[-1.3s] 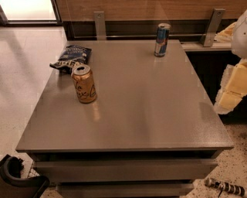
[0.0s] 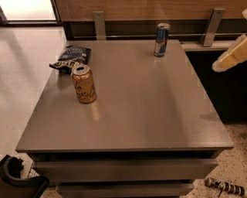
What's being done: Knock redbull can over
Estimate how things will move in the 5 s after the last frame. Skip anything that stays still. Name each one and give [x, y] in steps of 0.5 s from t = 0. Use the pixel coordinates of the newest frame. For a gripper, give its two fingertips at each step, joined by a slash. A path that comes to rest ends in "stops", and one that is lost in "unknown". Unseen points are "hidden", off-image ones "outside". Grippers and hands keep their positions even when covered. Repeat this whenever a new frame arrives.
white gripper with yellow fingers: [216, 68]/[244, 14] [201, 54]/[230, 13] [191, 49]/[220, 15] [183, 47]/[210, 19] [175, 46]/[200, 22] [168, 46]/[190, 26] [164, 46]/[186, 29] [159, 43]/[181, 27] [153, 39]/[176, 26] [151, 37]/[168, 28] [151, 36]/[164, 30]

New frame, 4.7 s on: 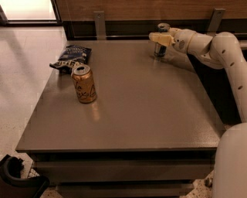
blue and silver Red Bull can: [162, 40] [159, 41] [158, 41] [159, 41] [164, 38] [166, 38] [164, 40] [162, 44] [161, 48] [156, 53] [155, 55]
white gripper with yellow fingers: [151, 36]/[166, 29] [152, 35]/[163, 30] [152, 35]/[161, 30] [152, 34]/[161, 29] [156, 34]/[162, 27] [155, 35]/[162, 27] [152, 39]/[158, 30] [150, 44]/[156, 34] [149, 50]/[153, 40] [143, 56]/[148, 46] [141, 59]/[145, 48]

